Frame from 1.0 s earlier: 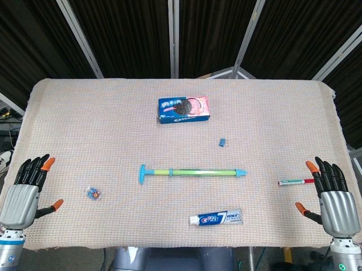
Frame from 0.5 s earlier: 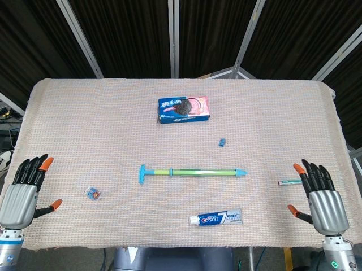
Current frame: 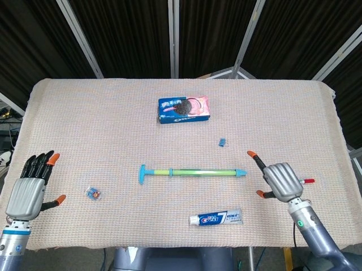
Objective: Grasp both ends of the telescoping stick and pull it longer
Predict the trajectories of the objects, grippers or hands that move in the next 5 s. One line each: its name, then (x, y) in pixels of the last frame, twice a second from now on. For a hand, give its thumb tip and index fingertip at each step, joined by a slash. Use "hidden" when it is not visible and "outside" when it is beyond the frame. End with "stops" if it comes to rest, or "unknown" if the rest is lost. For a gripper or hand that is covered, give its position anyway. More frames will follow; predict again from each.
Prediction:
green and blue telescoping stick: (192, 173) (192, 173) (192, 173) (192, 173) (192, 173) (190, 176) (188, 178) stops
left robot hand: (64, 196)/(58, 154) (67, 193)/(62, 152) (70, 193)/(66, 152) (70, 193)/(67, 152) (71, 193)/(68, 152) (95, 191)/(97, 154) (136, 190)/(143, 165) (146, 186)/(152, 173) (146, 186)/(150, 175) stops
right robot hand: (257, 192)/(248, 152) (226, 182)/(220, 160) (223, 178)/(219, 163) (224, 178)/(221, 167) (224, 177)/(222, 169) (223, 180)/(220, 171) stops

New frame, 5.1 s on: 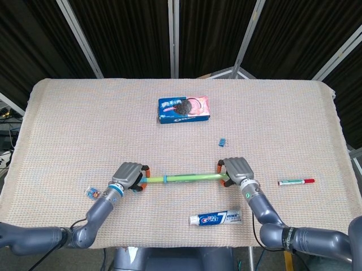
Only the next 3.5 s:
green and blue telescoping stick: (187, 178) (185, 172) (183, 168) (183, 166) (185, 164) (186, 163) (183, 168) (183, 168)
left robot hand: (145, 184)/(148, 176) (133, 178)/(136, 170) (120, 174)/(122, 168) (112, 173)/(114, 166) (108, 172)/(109, 165) (106, 171)/(107, 160) (100, 173)/(101, 137) (68, 185)/(60, 143)
right robot hand: (221, 181)/(219, 172) (227, 174)/(226, 165) (235, 169)/(234, 160) (243, 165)/(242, 157) (252, 163)/(252, 154) (257, 164)/(257, 150) (259, 171)/(260, 134) (303, 183)/(315, 143)

